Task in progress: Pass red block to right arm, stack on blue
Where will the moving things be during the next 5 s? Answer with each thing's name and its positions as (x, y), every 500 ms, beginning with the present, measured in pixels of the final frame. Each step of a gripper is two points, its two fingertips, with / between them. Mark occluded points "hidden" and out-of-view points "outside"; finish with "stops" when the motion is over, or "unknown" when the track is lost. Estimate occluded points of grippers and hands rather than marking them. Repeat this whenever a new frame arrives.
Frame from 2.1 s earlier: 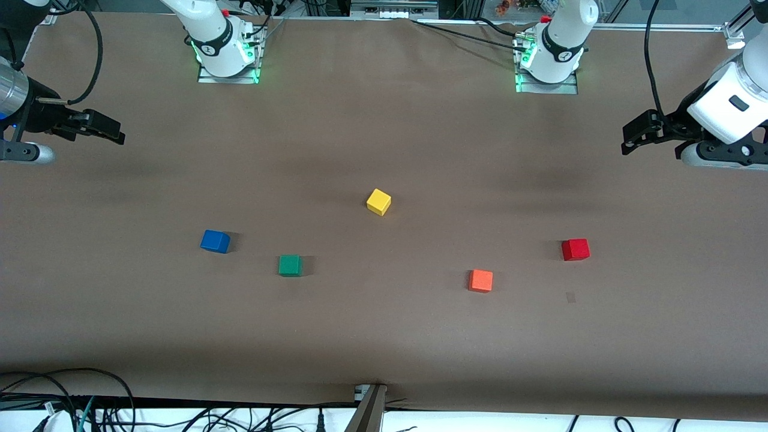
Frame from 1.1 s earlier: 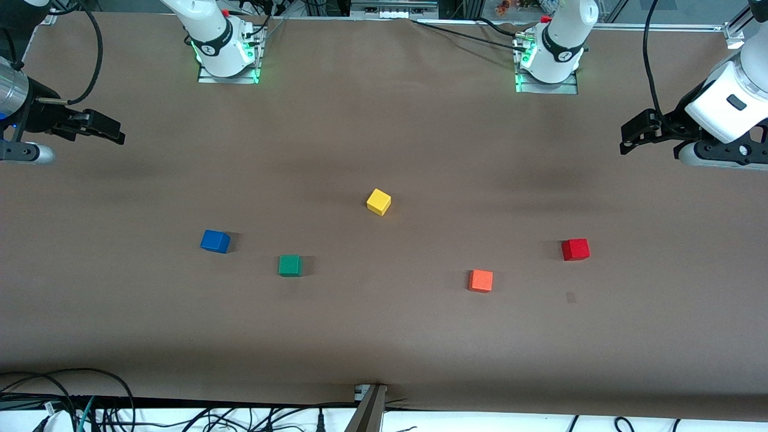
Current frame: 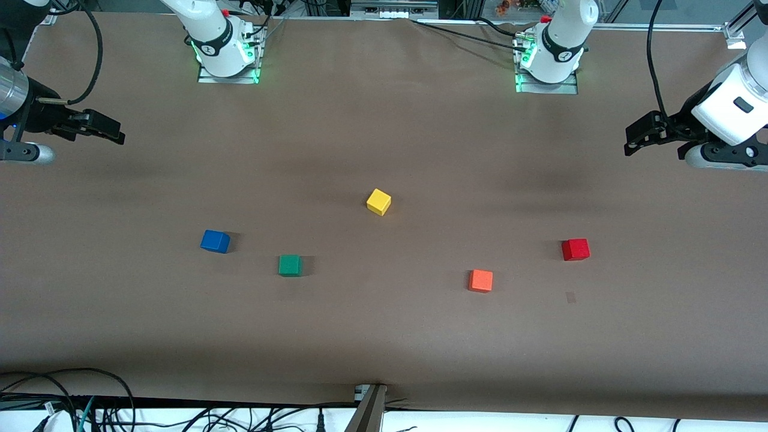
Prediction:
robot's left gripper: (627, 151)/(676, 154) (627, 151)/(676, 154) (628, 152)/(677, 155) (628, 154)/(677, 157) (624, 159)/(672, 162) (619, 166)/(666, 165) (619, 170)/(664, 169) (610, 187)/(655, 186) (591, 221)/(631, 221) (573, 238)/(607, 236) (563, 245)/(594, 244)

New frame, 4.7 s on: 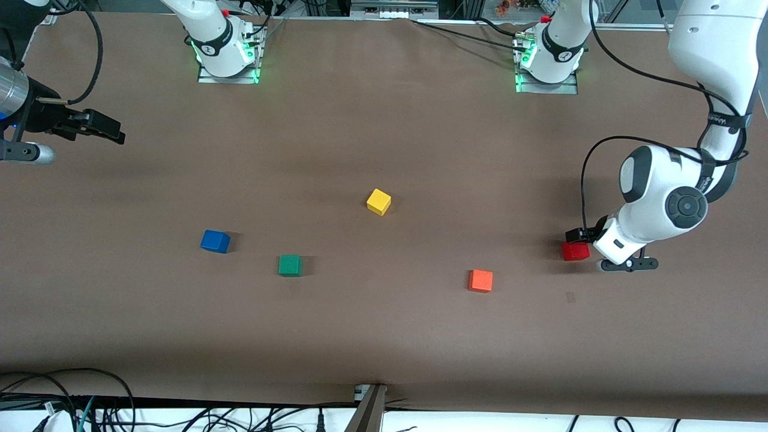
red block: (576, 250) (576, 250) (576, 250) (582, 251) (589, 255) (585, 262) (581, 264) (562, 256) (520, 244) (470, 232) (420, 219)
robot's left gripper: (569, 240)/(601, 239) (562, 247)/(592, 245) (569, 248)/(588, 248) (572, 248)/(591, 249) (581, 251)/(600, 255) (577, 254)/(596, 263) (574, 255)/(590, 269) (558, 247)/(567, 266) (533, 231)/(536, 253) (479, 216)/(476, 239) (422, 212)/(419, 234)
robot's right gripper: (77, 136)/(121, 140) (77, 136)/(121, 140) (77, 136)/(121, 140) (77, 136)/(121, 140) (77, 136)/(121, 140) (77, 136)/(121, 140) (77, 136)/(121, 140) (77, 136)/(121, 140) (79, 133)/(123, 136) (102, 131)/(142, 132) (179, 147)/(202, 147)

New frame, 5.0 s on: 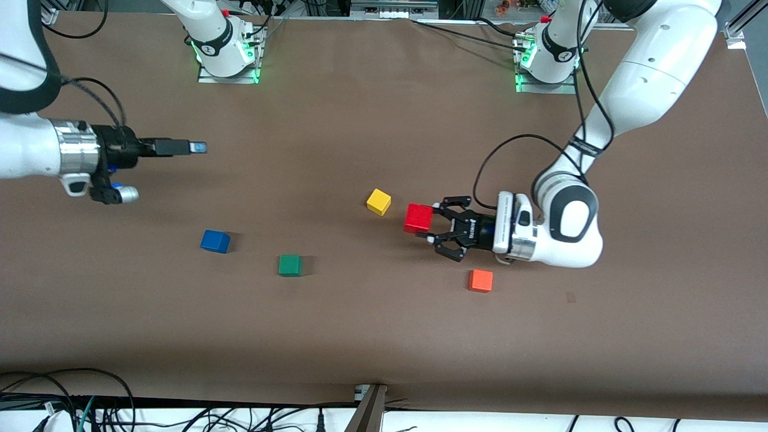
red block: (419, 218) (368, 203) (317, 188) (299, 180) (291, 176) (290, 178) (287, 181) (250, 188) (210, 212) (198, 233) (202, 237)
robot's left gripper: (421, 212)/(417, 235) (367, 203)/(365, 226) (318, 184)/(317, 208) (292, 170)/(292, 194) (292, 171)/(293, 195) (292, 172)/(293, 196) (296, 170)/(299, 208) (332, 199)/(337, 241) (413, 230)/(415, 271) (509, 217)/(504, 258) (615, 199)/(629, 244)
robot's right gripper: (182, 148)/(204, 147) (228, 161)/(230, 163) (268, 177)/(265, 171) (279, 179)/(277, 166) (292, 179)/(289, 167) (297, 181)/(295, 175) (294, 183)/(292, 177) (258, 192)/(263, 183) (200, 218)/(216, 209) (189, 238)/(208, 233) (197, 239)/(215, 236)

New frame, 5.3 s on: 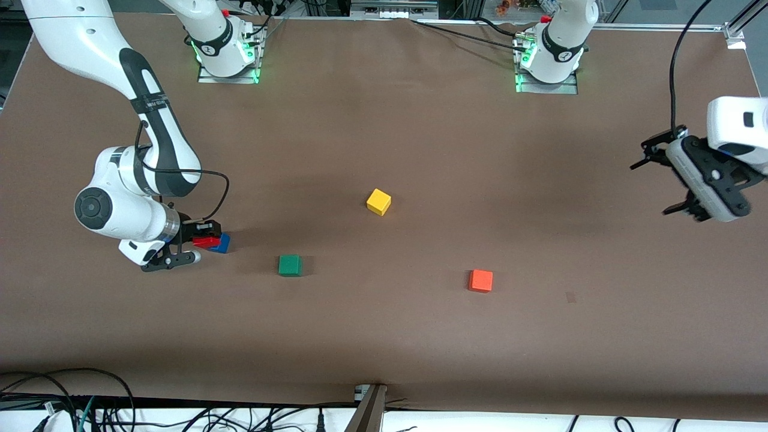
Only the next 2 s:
robot's left gripper: (635, 169)/(664, 209) (632, 121)/(680, 148) (635, 122)/(691, 136) (645, 142)/(696, 145) (629, 143)/(680, 148)
robot's right gripper: (198, 239)/(216, 235) (196, 240)/(217, 236) (177, 238)/(210, 232) (104, 187)/(146, 184) (41, 141)/(89, 140)

